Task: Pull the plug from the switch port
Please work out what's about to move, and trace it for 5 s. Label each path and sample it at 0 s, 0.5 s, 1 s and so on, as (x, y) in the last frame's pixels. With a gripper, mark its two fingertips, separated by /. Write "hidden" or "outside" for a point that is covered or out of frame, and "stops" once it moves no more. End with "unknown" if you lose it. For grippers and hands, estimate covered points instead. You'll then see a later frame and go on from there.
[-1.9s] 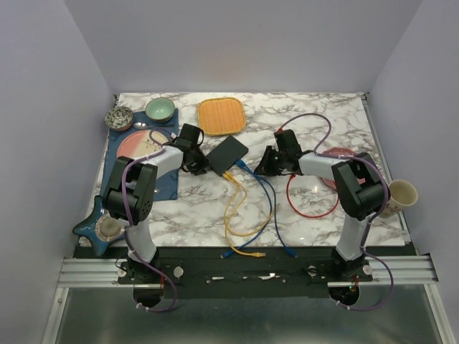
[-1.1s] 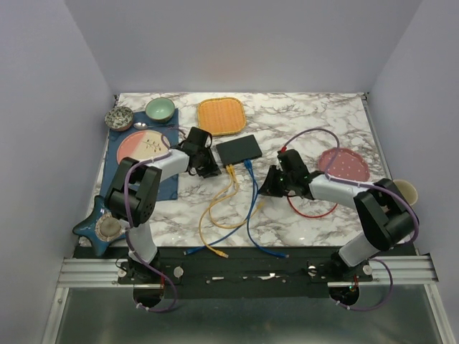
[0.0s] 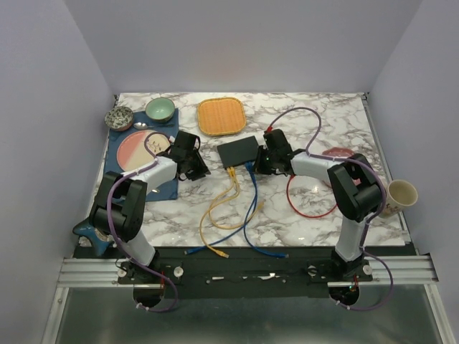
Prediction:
black network switch: (240, 152) (249, 169) (249, 174) stops
blue ethernet cable: (239, 219) (234, 234) (235, 235) stops
blue ethernet cable: (255, 219) (256, 230) stops
yellow ethernet cable: (216, 215) (210, 223) (211, 226) stops
yellow ethernet cable: (231, 206) (227, 220) (229, 228) stops
robot's left gripper: (205, 175)/(209, 173) (205, 175)/(210, 173) (208, 157)/(210, 156) (229, 151)/(240, 145) (245, 162)/(245, 162) (246, 174)/(246, 174) (246, 176)/(246, 176) (246, 176)/(246, 176) (249, 183)/(249, 183) (251, 193)/(251, 193) (253, 193)/(253, 193)
robot's right gripper: (252, 172)/(252, 172) (256, 192)/(256, 192) (260, 189)/(281, 191) (265, 188)/(280, 192) (261, 185)/(270, 191) (257, 188)/(262, 191) (257, 188)/(260, 190) (258, 189)/(259, 190) stops

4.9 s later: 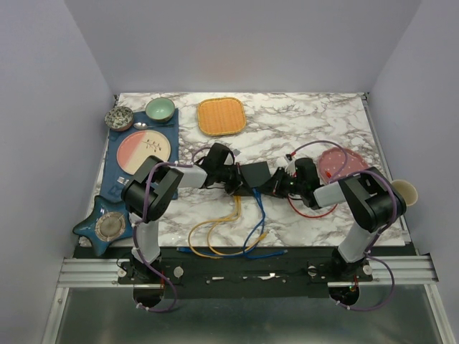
blue ethernet cable: (236, 236) (240, 241) (259, 230) (266, 234) stops
robot's left gripper: (253, 193)/(253, 193) (251, 188)/(251, 188) (243, 178)/(243, 178) (232, 169)/(232, 169) (238, 167)/(238, 167) (241, 171)/(241, 171) (241, 172)/(241, 172) (241, 173)/(241, 173) (242, 174)/(242, 174) (249, 183)/(249, 183) (250, 180)/(250, 180)
robot's right gripper: (258, 191)/(258, 191) (262, 199)/(262, 199) (294, 168)/(295, 168) (294, 174)/(306, 179) (255, 189)/(261, 193) (251, 188)/(256, 192) (253, 185)/(255, 188) (252, 184)/(255, 187) stops

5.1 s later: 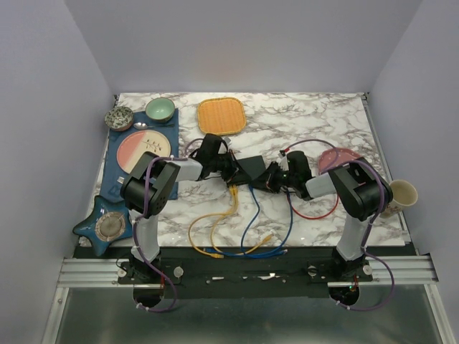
blue ethernet cable: (255, 230) (257, 232) (257, 232) (257, 232) (262, 238) (263, 231) (266, 226) stops
yellow ethernet cable: (232, 229) (232, 231) (232, 231) (232, 231) (225, 224) stops
robot's left gripper: (250, 177)/(250, 177) (247, 172)/(247, 172) (244, 193)/(244, 193) (248, 191)/(248, 191) (241, 185)/(241, 185) (236, 169)/(236, 169) (226, 166)/(228, 164) (226, 169)/(228, 168) (216, 184)/(221, 180) (217, 185)/(227, 172) (200, 165)/(217, 153)
robot's right gripper: (250, 185)/(251, 186) (250, 191)/(251, 191) (250, 190)/(251, 191) (251, 191)/(251, 192) (250, 207)/(251, 207) (282, 184)/(282, 184) (294, 182)/(306, 186) (259, 168)/(265, 170) (238, 159)/(241, 161) (237, 164)/(240, 166) (238, 159)/(242, 161)

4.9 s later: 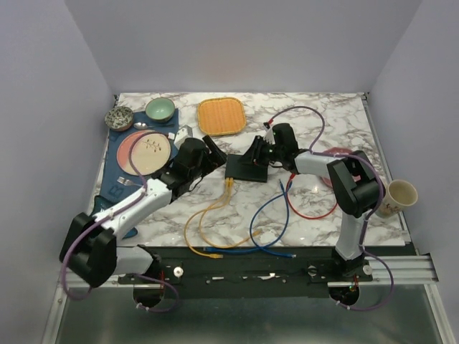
robot's left gripper: (205, 167)/(223, 155) (202, 181)/(213, 174) (225, 180)/(229, 176) (221, 179)/(224, 175) (224, 180)/(227, 175) (226, 178)/(228, 175) (224, 182)/(226, 179) (225, 181)/(227, 177) (226, 177)/(227, 175) stops
robot's right gripper: (238, 161)/(241, 163) (240, 157)/(243, 158) (239, 164)/(242, 165) (238, 166)/(241, 167) (238, 166)/(240, 166) (237, 165)/(240, 166) (237, 166)/(240, 167) (237, 165)/(240, 166) (237, 165)/(239, 166) (237, 166)/(239, 167) (232, 181)/(235, 182)

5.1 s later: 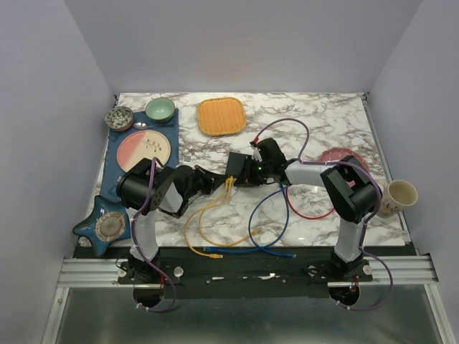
yellow ethernet cable: (205, 221) (204, 221) (198, 222) (193, 216) (191, 213) stops
yellow ethernet cable: (221, 220) (219, 219) (213, 218) (210, 215) (209, 214) (209, 214) (210, 214) stops
robot's left gripper: (226, 176)/(226, 176) (225, 180)/(225, 180) (210, 177)/(210, 177) (201, 176)/(215, 164) (222, 175)/(229, 168) (222, 161)/(230, 155) (228, 172)/(233, 167) (229, 174)/(233, 169) (231, 172)/(232, 170) stops
robot's right gripper: (235, 184)/(236, 185) (234, 179)/(235, 180) (240, 178)/(241, 178) (243, 166)/(245, 167) stops

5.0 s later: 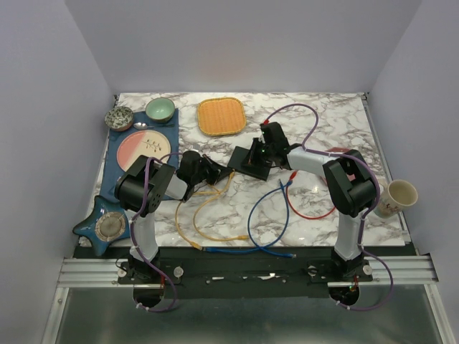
yellow ethernet cable: (191, 211) (191, 212) (189, 208) (186, 204) (177, 208) (176, 206) (176, 208) (182, 208) (216, 199) (231, 152) (278, 174)
yellow ethernet cable: (214, 214) (214, 217) (214, 218) (214, 218) (209, 219) (209, 217) (210, 219) (212, 221) (219, 208) (235, 161) (274, 185)
robot's left gripper: (232, 170)/(232, 170) (230, 177)/(230, 177) (227, 173)/(227, 173) (238, 195)/(238, 195) (213, 187)/(234, 188) (196, 189)/(219, 190) (184, 198)/(208, 199) (200, 210)/(207, 211) (221, 194)/(221, 194) (235, 129)/(235, 129) (297, 173)/(297, 173)
robot's right gripper: (243, 164)/(243, 164) (242, 165)/(242, 165) (248, 168)/(250, 168) (261, 166)/(268, 167) (268, 171)/(277, 173) (276, 177)/(284, 179) (276, 183)/(284, 184) (275, 183)/(283, 184) (279, 177)/(286, 178) (300, 154)/(307, 155) (314, 154)/(321, 156)

